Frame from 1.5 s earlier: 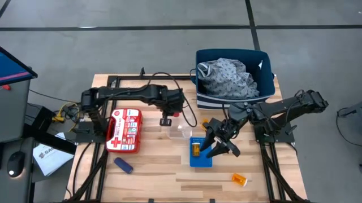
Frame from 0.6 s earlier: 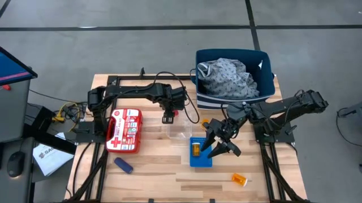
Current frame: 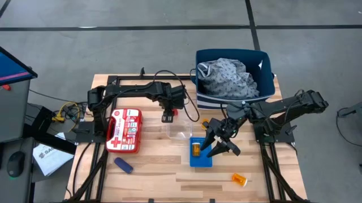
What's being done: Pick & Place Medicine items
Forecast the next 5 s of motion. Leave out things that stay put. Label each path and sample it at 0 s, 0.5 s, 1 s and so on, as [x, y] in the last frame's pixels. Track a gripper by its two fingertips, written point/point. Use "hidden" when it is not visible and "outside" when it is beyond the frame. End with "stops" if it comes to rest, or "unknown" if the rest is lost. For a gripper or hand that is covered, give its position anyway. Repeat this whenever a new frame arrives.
red bandage roll: [174, 110] [174, 110] [174, 109] [175, 111] [177, 115] [184, 127] stops
robot's left gripper: [173, 108]/[172, 114] [174, 107]/[173, 113] [174, 106]/[173, 113] [173, 105]/[173, 112] [173, 105]/[172, 110] [170, 106]/[170, 111] [166, 91]/[167, 99] [165, 91]/[166, 97] [166, 92]/[167, 95] [164, 87]/[164, 87] [166, 88]/[168, 92]

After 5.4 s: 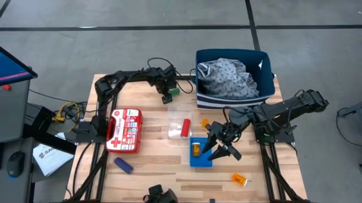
green bandage roll: [171, 93] [171, 91] [177, 99] [179, 112] [178, 117] stops
robot's left gripper: [166, 92]/[169, 99] [168, 94]/[168, 95] [168, 97]/[169, 99] [177, 118]/[178, 120] [174, 118]/[178, 125] [170, 134]/[165, 142] [136, 165]/[126, 175] [127, 161]/[120, 171] [126, 160]/[120, 169] [127, 163]/[122, 170] [126, 166]/[123, 170]
robot's right gripper: [208, 160]/[203, 154] [207, 160]/[202, 154] [206, 161]/[202, 154] [208, 164]/[203, 157] [209, 168]/[204, 160] [208, 167]/[204, 160] [204, 165]/[200, 158] [203, 164]/[200, 157] stops

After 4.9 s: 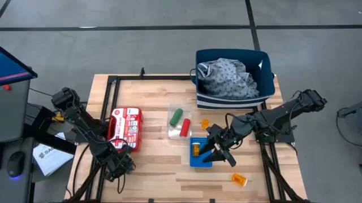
dark blue bandage roll: hidden hidden hidden [172, 119] [178, 117] [182, 117] stops
robot's left gripper: [126, 166]/[123, 171] [127, 172]/[124, 176] [145, 159]/[143, 163] [174, 112]/[175, 116] [180, 117]/[183, 119] [181, 116]/[184, 119] [181, 110]/[186, 117] [171, 97]/[174, 107] stops
robot's right gripper: [203, 162]/[199, 155] [203, 162]/[199, 155] [203, 162]/[199, 155] [206, 161]/[203, 155] [208, 160]/[205, 153] [208, 160]/[205, 153] [208, 160]/[205, 153] [211, 155]/[209, 148] [212, 124]/[216, 118] [203, 124]/[210, 120] [200, 126]/[209, 123]

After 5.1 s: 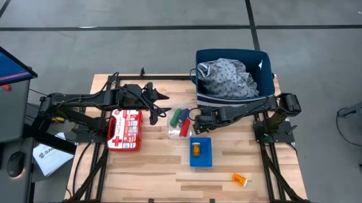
robot's left gripper: [170, 98]/[171, 108] [170, 100]/[172, 110] [170, 101]/[171, 110] [170, 101]/[171, 110] [171, 105]/[171, 114] [171, 106]/[171, 115] [171, 106]/[171, 115] [171, 106]/[171, 115] [171, 108]/[171, 117] stops
robot's right gripper: [201, 126]/[209, 123] [203, 123]/[211, 120] [202, 123]/[210, 120] [203, 122]/[210, 119] [203, 126]/[209, 123] [207, 128]/[212, 125] [203, 128]/[208, 125] [202, 141]/[208, 137] [209, 147]/[214, 144] [228, 175]/[237, 170] [235, 183]/[241, 174]

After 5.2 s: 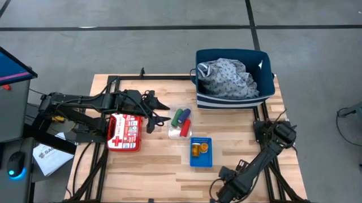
robot's left gripper: [170, 110]/[171, 119] [172, 108]/[172, 117] [172, 108]/[173, 116] [172, 108]/[173, 116] [173, 106]/[174, 114] [173, 107]/[173, 115] [173, 111]/[173, 119] [173, 114]/[172, 122] [165, 111]/[164, 120] [151, 103]/[150, 113] [146, 117]/[145, 118]
robot's right gripper: [236, 183]/[240, 174] [231, 182]/[236, 173] [232, 180]/[236, 172] [235, 184]/[240, 175] [235, 182]/[238, 175] [232, 172]/[234, 165] [214, 155]/[217, 148] [195, 152]/[199, 146] [194, 154]/[198, 147] [199, 163]/[204, 155] [202, 171]/[207, 165]

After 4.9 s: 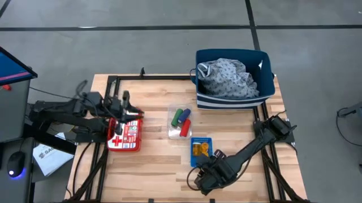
robot's left gripper: [144, 112]/[144, 116] [138, 118]/[138, 118] [139, 123]/[139, 123] [144, 124]/[144, 124] [146, 126]/[146, 126] stops
robot's right gripper: [201, 170]/[206, 164] [205, 172]/[210, 166] [206, 168]/[211, 162] [209, 163]/[214, 157] [210, 147]/[215, 140] [224, 122]/[228, 117] [210, 128]/[211, 123] [209, 130]/[208, 126] [220, 123]/[220, 119] [224, 121]/[224, 117] [227, 120]/[227, 116]

